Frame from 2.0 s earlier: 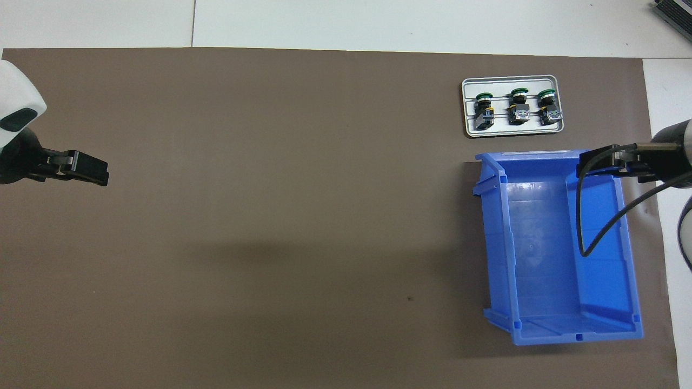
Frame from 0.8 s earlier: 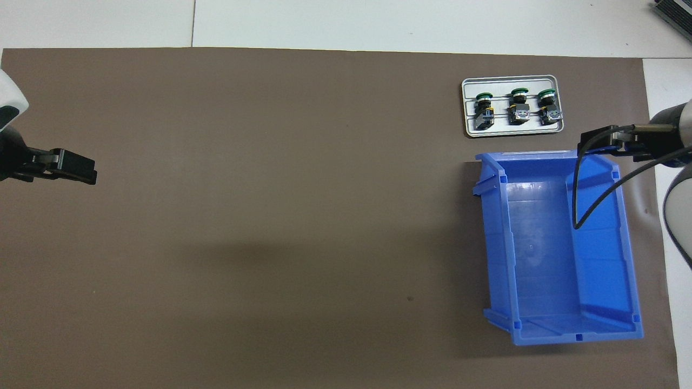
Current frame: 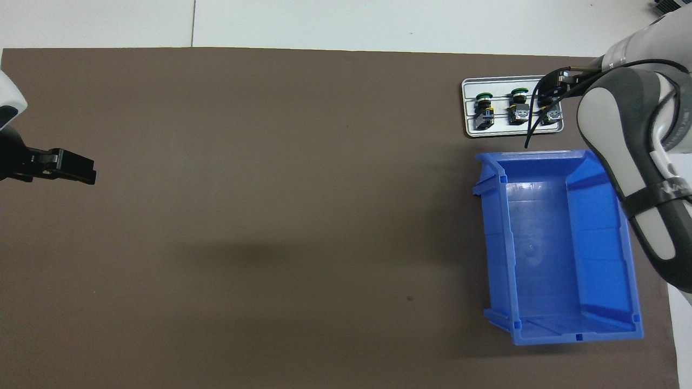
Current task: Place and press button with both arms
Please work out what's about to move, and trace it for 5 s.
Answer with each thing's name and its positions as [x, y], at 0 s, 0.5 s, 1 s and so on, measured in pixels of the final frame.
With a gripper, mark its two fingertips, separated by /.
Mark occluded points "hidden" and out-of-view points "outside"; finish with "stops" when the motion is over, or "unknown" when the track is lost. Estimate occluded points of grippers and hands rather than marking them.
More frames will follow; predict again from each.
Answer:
green push button: [519, 106] [519, 106] [519, 106] [519, 106] [519, 106] [521, 101] [509, 92] [448, 95] hidden hidden hidden
robot's right gripper: [585, 100]/[544, 96] [563, 89]/[526, 89] [548, 95]/[515, 97] [542, 97]/[511, 99] [535, 107]/[507, 109] [531, 104]/[515, 105] [524, 97]/[508, 94] [457, 112]/[443, 102] [382, 141]/[376, 125] [329, 182]/[327, 165] [308, 200]/[307, 183]

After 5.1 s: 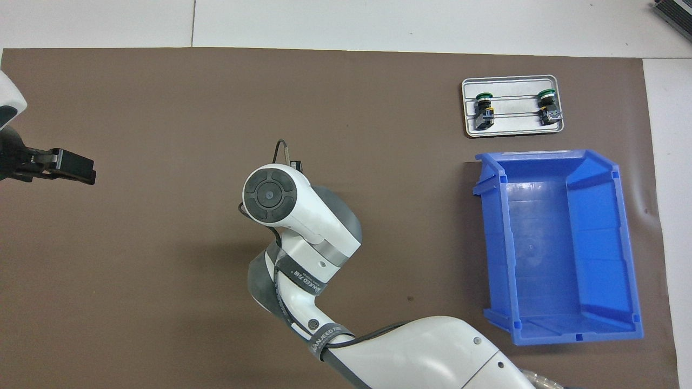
robot's left gripper: [88, 177]/[29, 175] [90, 177]/[30, 175] [98, 178]/[39, 173] [128, 172]/[80, 151] [209, 190]/[177, 151] [284, 220]/[264, 178] [298, 238]/[288, 195] [313, 251]/[308, 211] [312, 248]/[307, 210] stops
robot's right gripper: [303, 203]/[303, 187] [298, 221]/[297, 204] [297, 233]/[295, 196] [326, 218]/[320, 178] [409, 216]/[389, 176] [511, 212]/[474, 179] [597, 195]/[548, 175] [644, 177]/[588, 162] [643, 171]/[584, 164] [643, 189]/[583, 185] [646, 193]/[585, 188]

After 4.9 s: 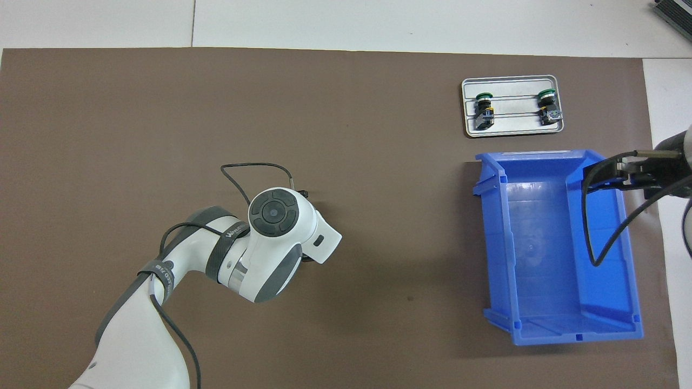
green push button: hidden hidden hidden hidden hidden [272, 171] [259, 174] [246, 185] [247, 206] [259, 218] [262, 228]
robot's left gripper: [312, 245]/[307, 208] [311, 241]/[307, 207] [310, 230]/[308, 212] [308, 220]/[305, 204] [298, 183]/[291, 168] [290, 174]/[280, 160] [261, 174]/[254, 159] [254, 186]/[248, 171] [254, 209]/[248, 194] [267, 220]/[260, 205] [271, 230]/[265, 215]

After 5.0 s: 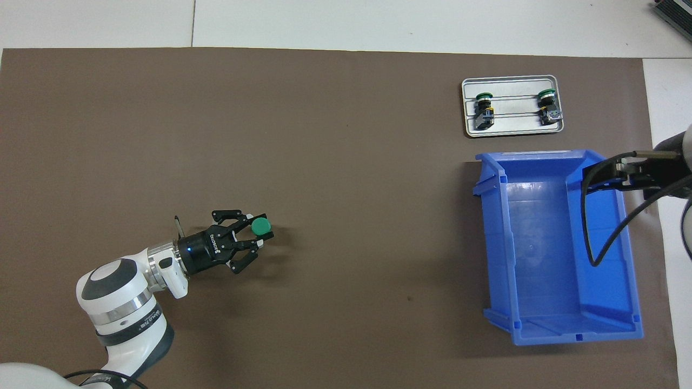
green push button: [262, 228] [261, 233] [259, 239] stops
robot's left gripper: [271, 230]/[265, 215] [273, 235]/[267, 220] [274, 247]/[268, 231] [274, 251]/[265, 230] [273, 257]/[260, 227] [270, 259]/[255, 225] [274, 262]/[260, 226] [278, 264]/[264, 228] [276, 259]/[261, 223] [272, 246]/[253, 210] [256, 198]/[232, 168]

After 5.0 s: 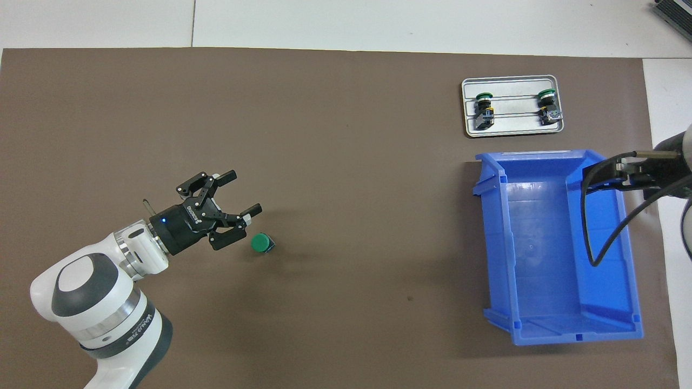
robot's left gripper: [257, 202]/[233, 172] [243, 158]/[222, 139] [223, 114]/[214, 114] [192, 70]/[186, 87] [184, 115]/[150, 114] [214, 165]/[161, 153] [234, 206]/[202, 199] [243, 224]/[243, 224] [257, 231]/[256, 231] stops

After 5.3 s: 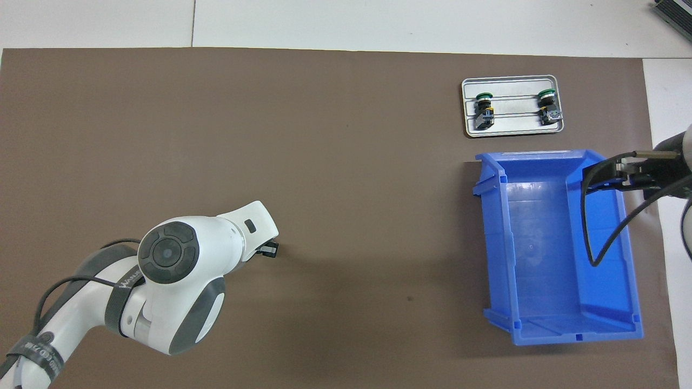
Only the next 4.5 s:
robot's left gripper: [258, 239]/[258, 239] [257, 241]/[257, 241] [258, 241]/[258, 241] [263, 236]/[258, 234] [252, 217]/[242, 214] [149, 188]/[137, 187] [72, 188]/[53, 187] [82, 174]/[19, 170] [92, 170]/[30, 165] [96, 182]/[35, 176]
robot's right gripper: [645, 193]/[585, 189] [645, 193]/[585, 189] [645, 193]/[585, 189] [645, 193]/[585, 189] [645, 193]/[585, 189] [645, 193]/[585, 189] [645, 194]/[584, 189] [642, 190]/[582, 186] [616, 187]/[557, 181] [548, 193]/[493, 182]

